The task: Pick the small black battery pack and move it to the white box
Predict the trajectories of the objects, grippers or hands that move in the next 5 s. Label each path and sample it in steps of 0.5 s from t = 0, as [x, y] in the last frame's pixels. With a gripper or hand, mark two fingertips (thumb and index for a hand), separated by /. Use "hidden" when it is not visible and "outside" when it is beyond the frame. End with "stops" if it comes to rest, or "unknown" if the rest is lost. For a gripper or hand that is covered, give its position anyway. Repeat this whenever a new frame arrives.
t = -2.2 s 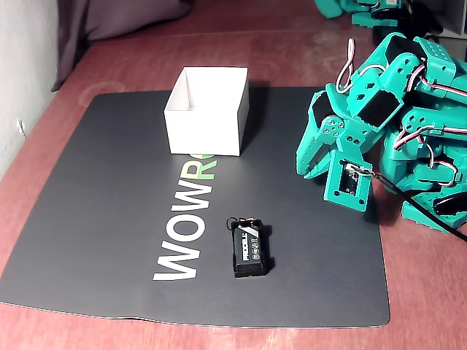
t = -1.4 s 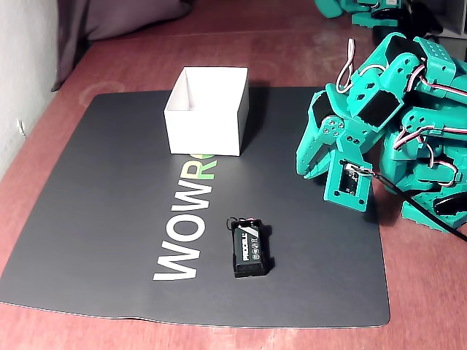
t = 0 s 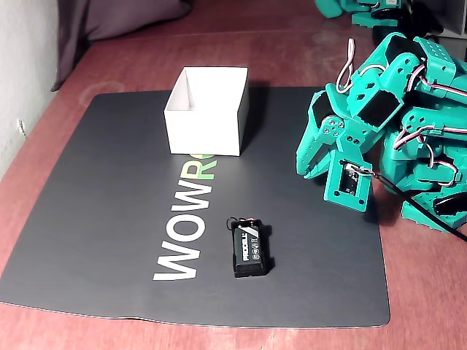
gripper: [294, 176]/[294, 175] [294, 176]/[294, 175] [294, 176]/[294, 175] [294, 176]/[294, 175] [291, 165]/[291, 164] [271, 160]/[271, 159] [272, 200]/[266, 188] [268, 223]/[262, 206] [268, 228]/[266, 210] [241, 225]/[245, 208] [251, 235]/[252, 217]

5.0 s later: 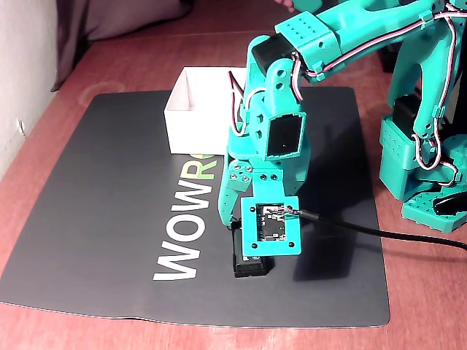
small black battery pack: [249, 248] [249, 248] [246, 248] [247, 248] [248, 249] [248, 249] [252, 249] [259, 247] [263, 246] stops
operator's hand: outside outside outside [238, 3]/[257, 5] [240, 4]/[257, 6] [244, 5]/[258, 6] [249, 8]/[262, 8] [255, 10]/[267, 8] [257, 8]/[269, 6] [257, 9]/[269, 7] [255, 5]/[267, 4]
gripper: [251, 235]/[252, 217] [257, 241]/[253, 223] [243, 248]/[240, 230] [253, 261]/[251, 242] [255, 266]/[255, 247] [255, 266]/[254, 247] [255, 267]/[254, 251] [261, 264]/[260, 249] [268, 261]/[267, 246] stops

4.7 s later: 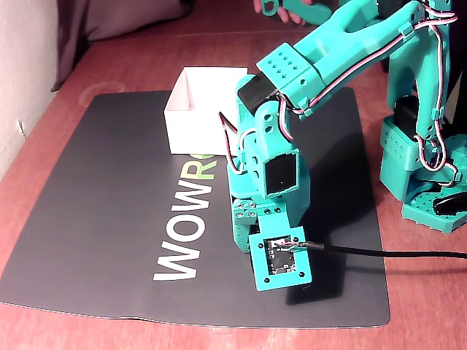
small black battery pack: [264, 246] [265, 244] [266, 243] [270, 243] [260, 226] [230, 193] [198, 149] [187, 106] [198, 74] [209, 43] [218, 31]
operator's hand: [258, 10]/[269, 8] [253, 1]/[265, 1] [260, 8]/[272, 5] [257, 3]/[268, 2] outside outside outside outside outside outside outside
gripper: [267, 261]/[266, 246] [267, 260]/[265, 245] [262, 256]/[261, 243] [272, 256]/[269, 243] [260, 244]/[258, 231] [230, 208]/[229, 196] [191, 162]/[192, 151] [176, 118]/[179, 108] [187, 84]/[190, 75] [192, 52]/[198, 43] [206, 41]/[213, 34]

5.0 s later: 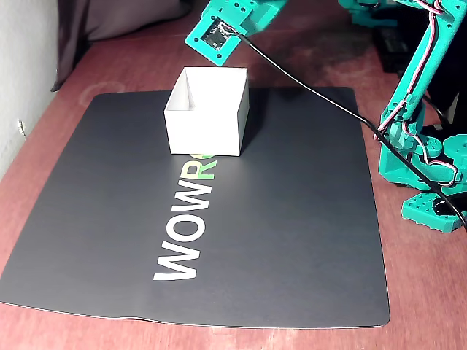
small black battery pack: [218, 31] [208, 47] [199, 57] [206, 64] [207, 67] [203, 93] [198, 119] hidden [198, 119] stops
gripper: [206, 41]/[213, 34] [200, 55]/[207, 47] [185, 69]/[192, 62] [193, 78]/[200, 70] [198, 83]/[205, 76] [198, 83]/[205, 75] [198, 85]/[205, 76] [164, 103]/[168, 93] [189, 134]/[190, 122] [234, 140]/[234, 128] [281, 159]/[279, 147]

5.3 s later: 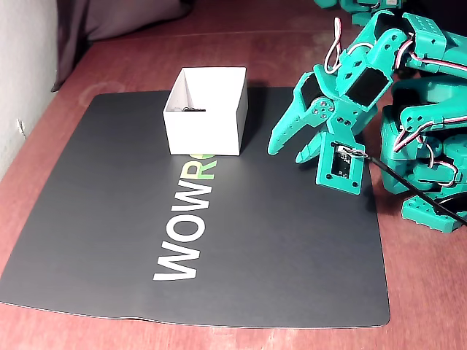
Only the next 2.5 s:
gripper: [284, 163]/[282, 150] [286, 167]/[286, 162] [294, 177]/[294, 173] stops

